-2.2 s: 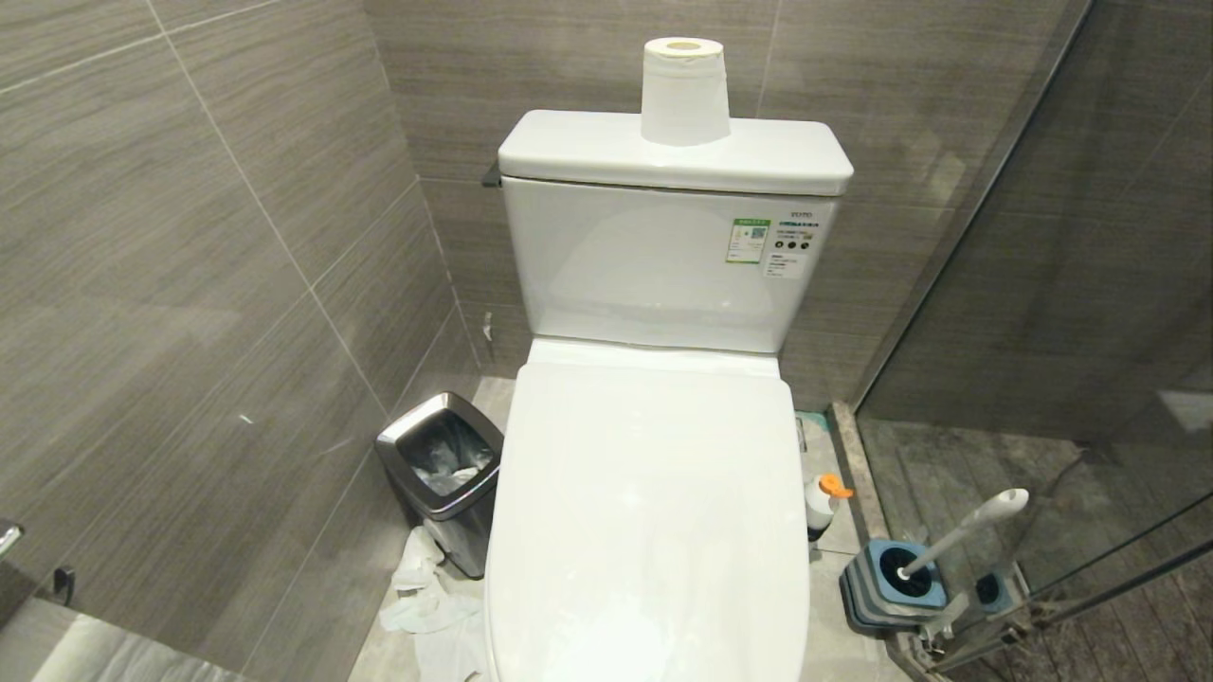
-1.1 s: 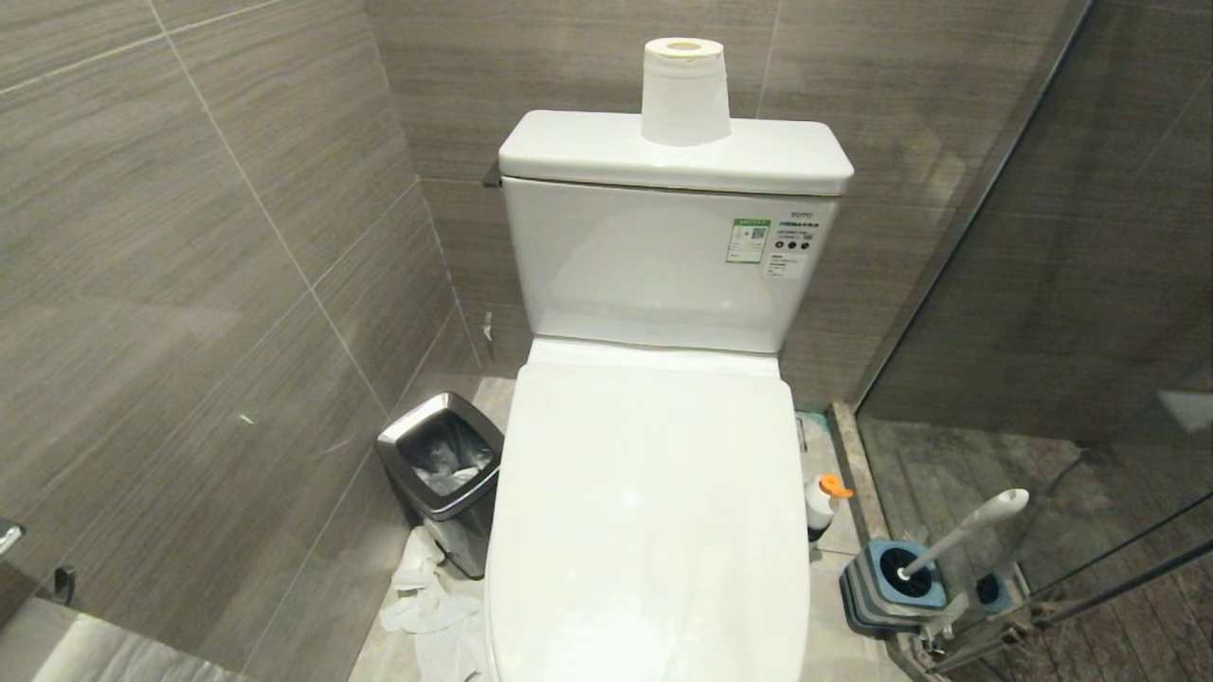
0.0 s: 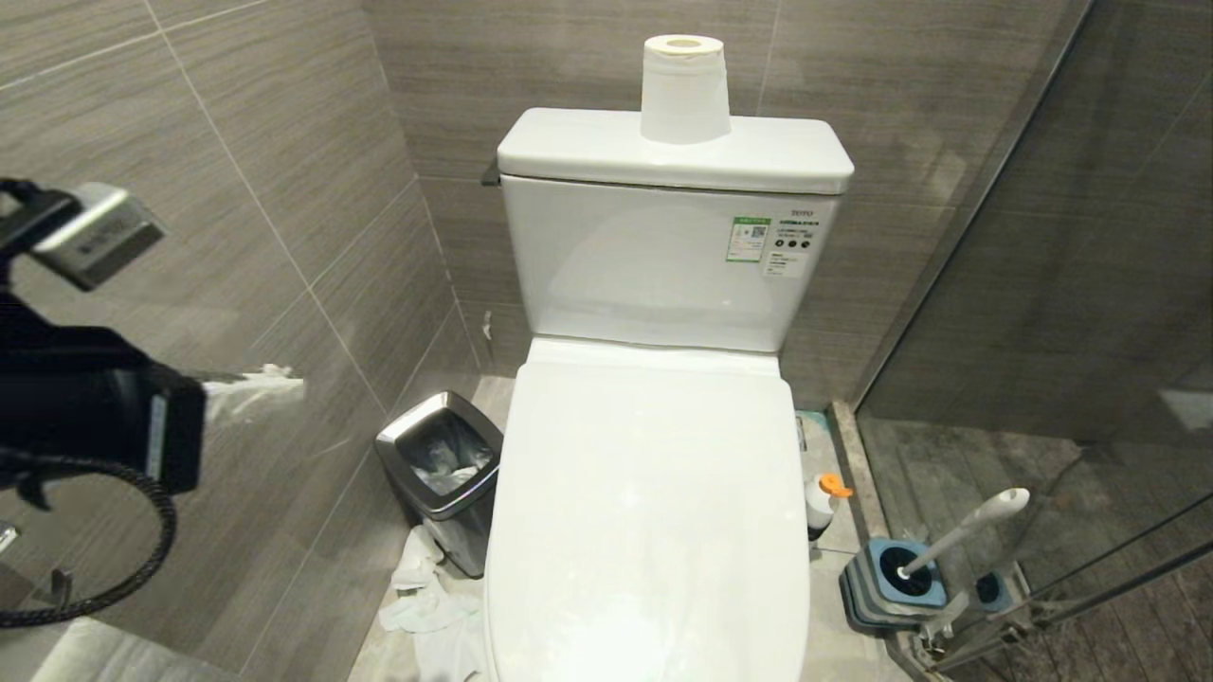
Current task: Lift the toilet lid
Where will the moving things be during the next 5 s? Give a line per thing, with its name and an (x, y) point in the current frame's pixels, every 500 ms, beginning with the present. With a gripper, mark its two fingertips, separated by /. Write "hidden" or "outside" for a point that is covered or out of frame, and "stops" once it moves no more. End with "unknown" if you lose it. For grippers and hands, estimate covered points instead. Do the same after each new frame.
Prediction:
robot's left gripper: (297, 375)/(300, 376) (464, 388)/(465, 387) (475, 402)/(475, 401) (457, 426)/(457, 426) (442, 463)/(442, 462) (446, 501)/(446, 501) (455, 513)/(454, 505) (473, 561)/(474, 560) (475, 569)/(480, 575) (481, 586)/(492, 596) (490, 604)/(506, 620)

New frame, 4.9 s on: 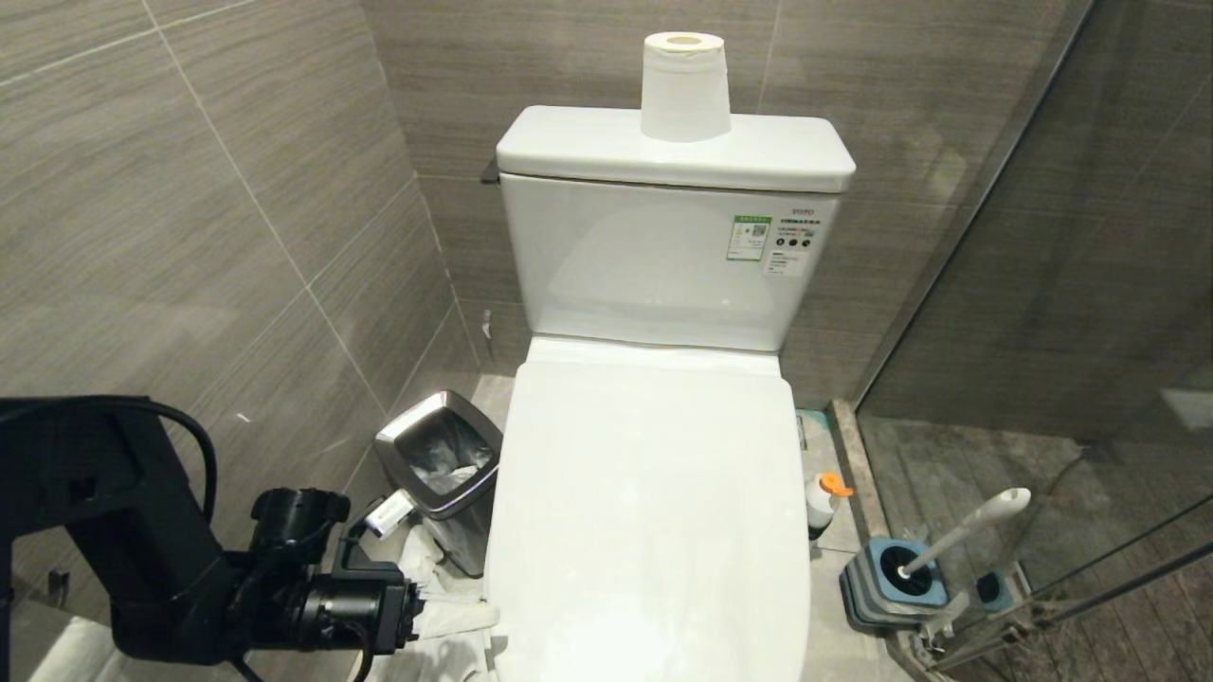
white toilet lid: (646, 544) (646, 544) (647, 544) (649, 544) (650, 544) (652, 544) (654, 544) (656, 543) (659, 540) (661, 532) (664, 499)
white toilet seat ring: hidden hidden hidden hidden hidden hidden hidden hidden (657, 549) (659, 543) (662, 515)
robot's left gripper: (489, 604)/(505, 619) (490, 603)/(512, 624) (494, 618)/(516, 647) (504, 659)/outside (513, 660)/outside (518, 664)/(530, 664) (512, 641)/(514, 636) (499, 614)/(494, 617) (504, 626)/(481, 650) (498, 614)/(468, 645) (500, 560)/(471, 597)

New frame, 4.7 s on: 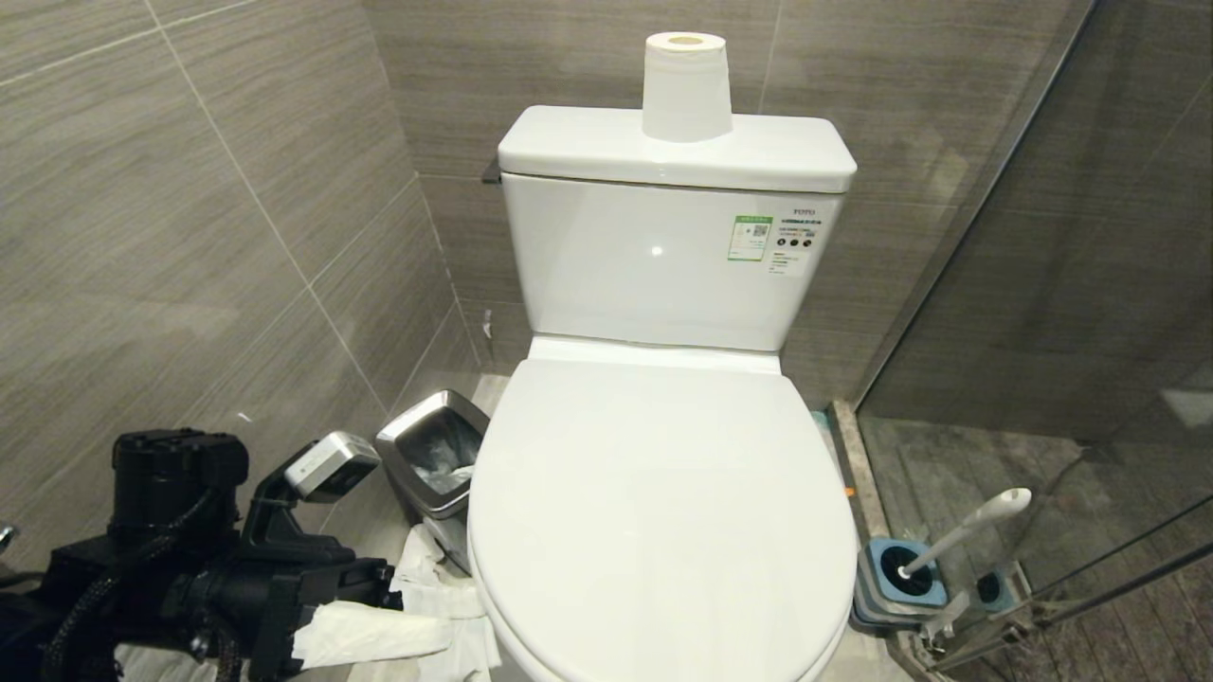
white toilet lid: (661, 527) (665, 476) (669, 425) (673, 372) (679, 293) (678, 236) (677, 202) (675, 188) stops
white toilet seat ring: (660, 540) (664, 493) (669, 446) (673, 396) (677, 314) (676, 253) (675, 219) (673, 205) stops
robot's left gripper: (497, 593)/(466, 629) (504, 511)/(479, 543) (514, 455)/(495, 468) (524, 392)/(503, 395) (526, 297)/(514, 279) (525, 216)/(534, 189) (539, 207)/(569, 195) (546, 191)/(592, 175) (540, 203)/(592, 187) (533, 208)/(587, 190) (515, 187)/(567, 161)

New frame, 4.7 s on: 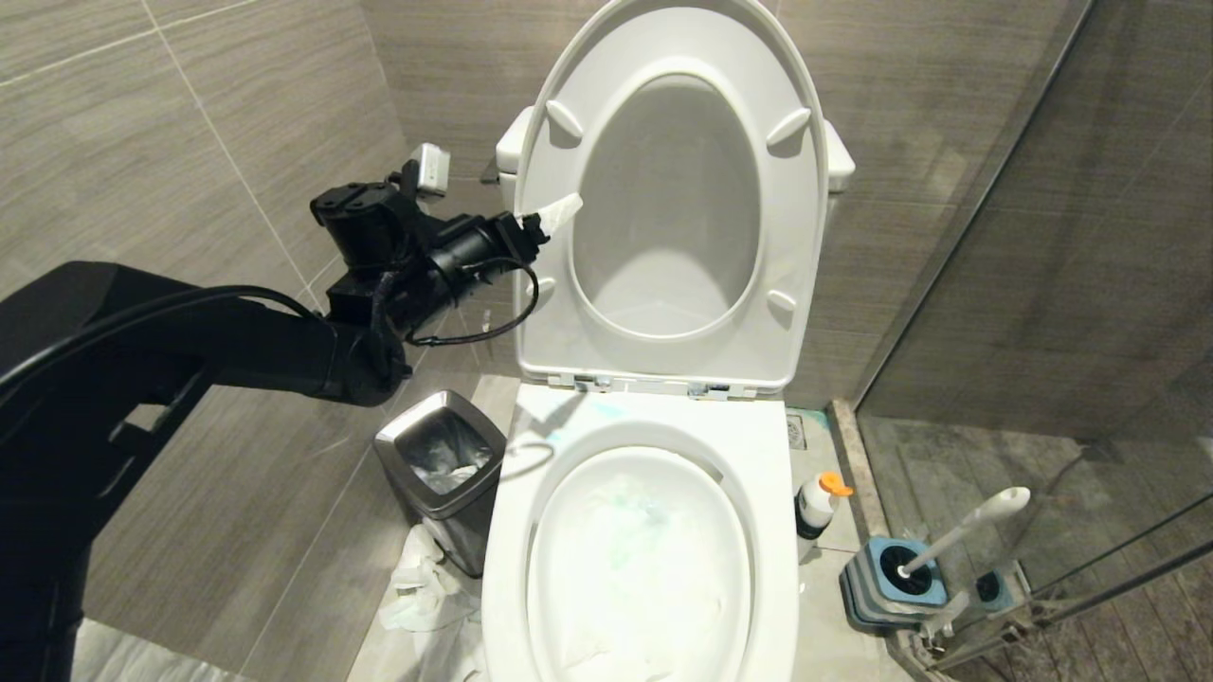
robot's left gripper: (531, 207)/(585, 189) (500, 168)/(548, 128) (450, 144)/(489, 52) (387, 91)/(479, 59) outside outside outside outside stops

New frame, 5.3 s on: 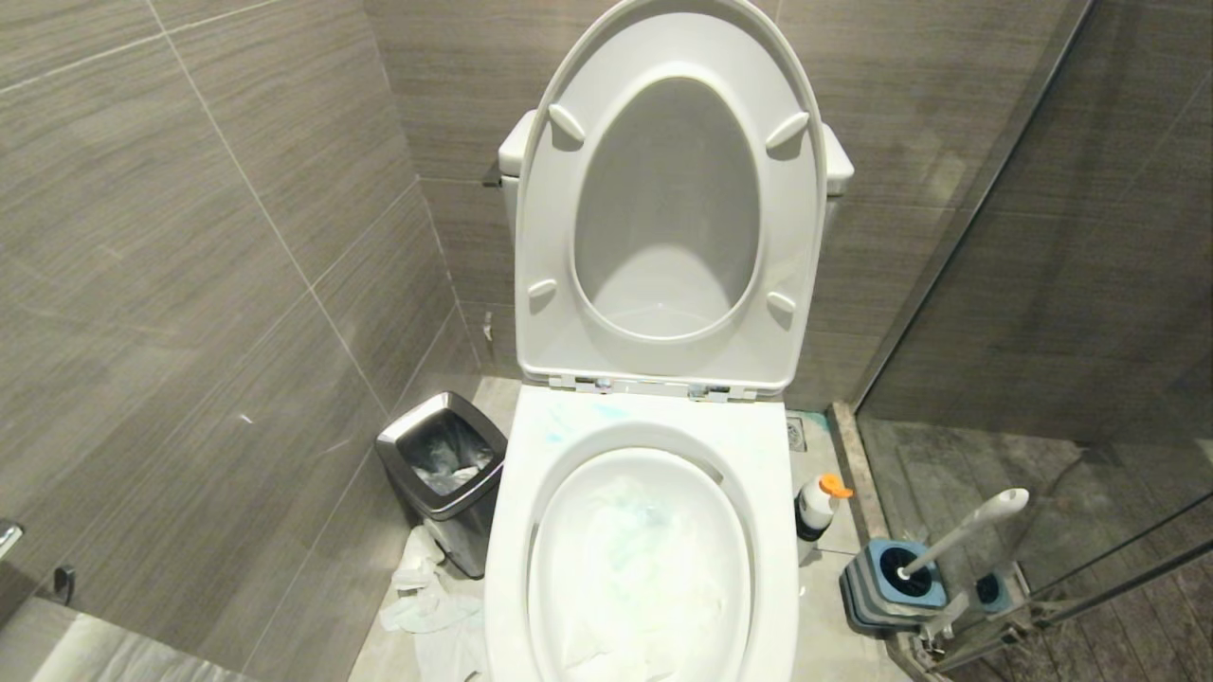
white toilet lid: (671, 191) (671, 191) (671, 191) (671, 191) (671, 191) (671, 191) (671, 191) (671, 191) (672, 184) (679, 152) (695, 104)
white toilet seat ring: (669, 203) (669, 203) (669, 203) (669, 203) (669, 203) (669, 203) (669, 203) (669, 203) (670, 195) (677, 163) (693, 115)

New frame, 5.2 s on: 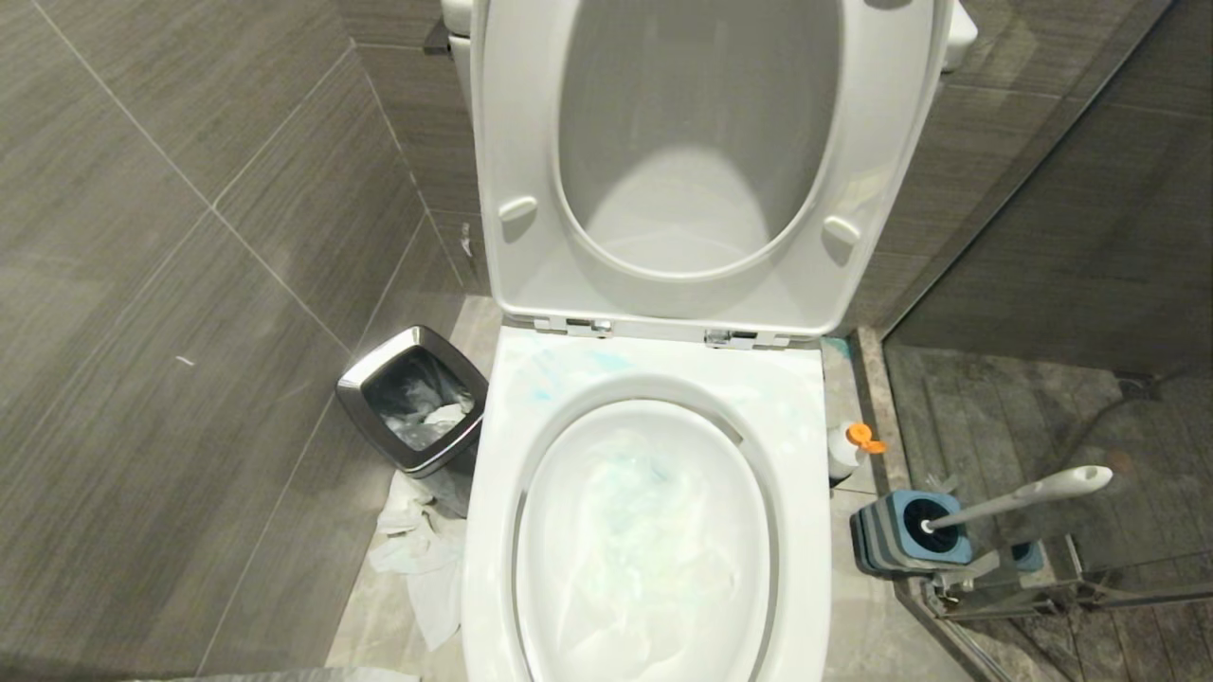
white toilet lid: (703, 85) (723, 50) (743, 15) (777, 9) (806, 6) (809, 4) (809, 4) (809, 4) (809, 4) (805, 5) (798, 7)
white toilet seat ring: (701, 95) (721, 59) (741, 23) (775, 14) (804, 9) (807, 8) (807, 8) (807, 8) (807, 8) (803, 9) (797, 11)
robot's right gripper: outside outside outside outside outside outside outside outside outside (964, 435)/(966, 435) (865, 506)/(867, 506)

